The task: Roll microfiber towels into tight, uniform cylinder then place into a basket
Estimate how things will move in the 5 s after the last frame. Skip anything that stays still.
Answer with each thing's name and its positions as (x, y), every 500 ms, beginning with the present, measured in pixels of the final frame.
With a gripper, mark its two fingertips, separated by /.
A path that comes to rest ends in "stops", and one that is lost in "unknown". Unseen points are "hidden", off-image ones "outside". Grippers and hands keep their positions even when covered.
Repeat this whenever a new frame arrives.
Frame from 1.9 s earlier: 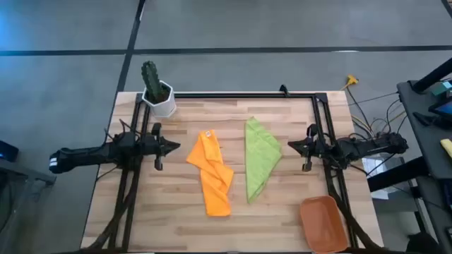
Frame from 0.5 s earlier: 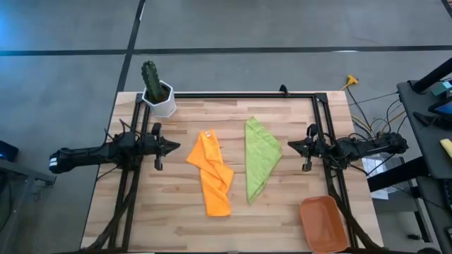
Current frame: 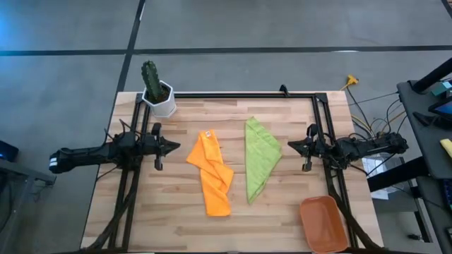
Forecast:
robot's left gripper: (181, 146)/(181, 146) (181, 146)/(181, 146) (181, 146)/(181, 146) (181, 146)/(181, 146) (181, 146)/(181, 146) (181, 146)/(181, 146) (181, 146)/(181, 146) (173, 135)/(173, 135) (176, 135)/(176, 135) (174, 133)/(174, 133) (175, 131)/(175, 131)
robot's right gripper: (287, 143)/(287, 143) (287, 143)/(287, 143) (287, 143)/(287, 143) (287, 143)/(287, 143) (300, 132)/(300, 132) (295, 138)/(295, 137) (280, 150)/(281, 141) (248, 154)/(249, 145) (217, 163)/(216, 155) (215, 162)/(214, 153) (218, 164)/(218, 156)

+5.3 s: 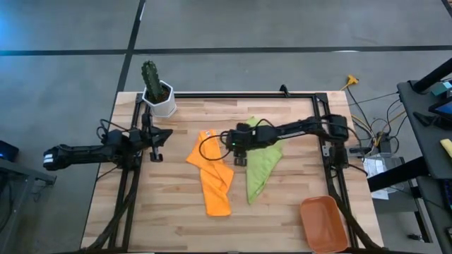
green towel: (260, 157) (261, 156) (281, 147) (264, 144) (229, 155) (232, 153) (248, 143) (265, 134) (279, 127) (287, 123) (293, 123)
robot's right gripper: (234, 151)/(235, 144) (250, 155)/(250, 150) (280, 142)/(280, 142) (253, 138)/(254, 137) (250, 138)/(252, 133) (232, 146)/(232, 139) (255, 143)/(256, 136) (285, 118)/(289, 112) (272, 135)/(274, 132) (289, 124)/(291, 123) (283, 125)/(284, 124)

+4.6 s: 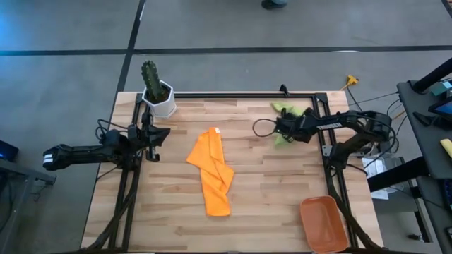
orange towel: (213, 170) (213, 170) (213, 170) (213, 170) (213, 170) (213, 170) (213, 170) (213, 170) (213, 170) (220, 165) (230, 161)
green towel: (288, 122) (295, 123) stops
robot's right gripper: (299, 121)/(300, 120) (270, 128)/(272, 127) (240, 157)/(242, 150) (226, 167)/(228, 158) (223, 171)/(223, 163) (222, 167)/(223, 160) (221, 171)/(222, 162) (222, 173)/(222, 166) (222, 171)/(222, 169) (234, 160)/(234, 160) (256, 156)/(256, 156)

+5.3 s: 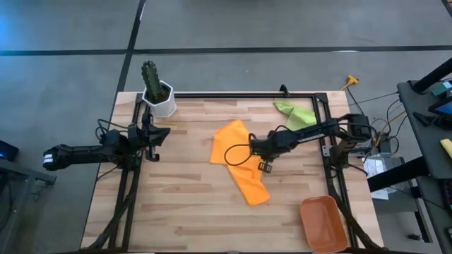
orange towel: (241, 159) (242, 159) (242, 159) (241, 159) (240, 158) (238, 159) (226, 164) (222, 168) stops
robot's right gripper: (265, 155)/(266, 154) (235, 154)/(236, 146) (229, 165)/(229, 156) (227, 164)/(226, 157) (226, 160)/(226, 160) (207, 160)/(207, 160) (196, 174)/(196, 173) (198, 184)/(196, 174) (244, 170)/(243, 160) (257, 183)/(254, 173) (254, 181)/(250, 174)

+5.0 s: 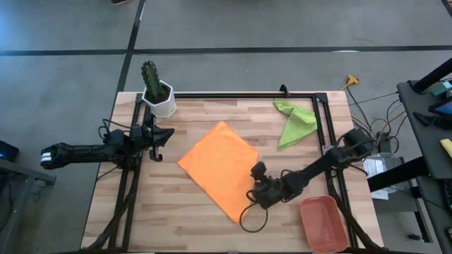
orange towel: (222, 168) (220, 166) (217, 163) (217, 162) (217, 162) (217, 162) (217, 162) (217, 162) (221, 166) (231, 176) (234, 179)
robot's right gripper: (254, 181)/(250, 174) (244, 180)/(241, 175) (230, 158)/(230, 155) (245, 178)/(243, 173) (251, 178)/(249, 174) (248, 178)/(246, 174) (248, 180)/(247, 175) (248, 180)/(247, 176) (260, 178)/(260, 178) (277, 194)/(277, 194) (282, 206)/(282, 206)

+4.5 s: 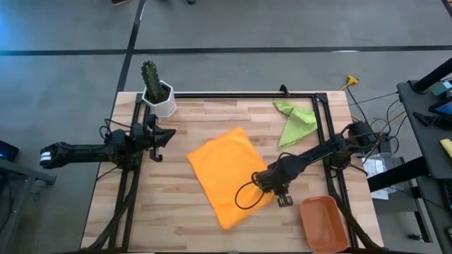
orange towel: (231, 176) (234, 179) stops
robot's left gripper: (179, 132)/(179, 132) (180, 133)/(180, 133) (189, 140)/(189, 140) (209, 145)/(209, 145) (216, 150)/(216, 150) (213, 160)/(213, 160) (207, 140)/(207, 140) (213, 139)/(213, 139) (214, 197)/(214, 197) (221, 218)/(218, 224) (223, 227)/(220, 234)
robot's right gripper: (277, 194)/(277, 194) (282, 206)/(282, 206) (281, 204)/(281, 204) (281, 203)/(281, 201) (283, 211)/(281, 201) (283, 203)/(281, 193) (278, 196)/(275, 186) (285, 209)/(281, 198) (283, 205)/(280, 195) (282, 208)/(279, 200) (280, 206)/(278, 198)

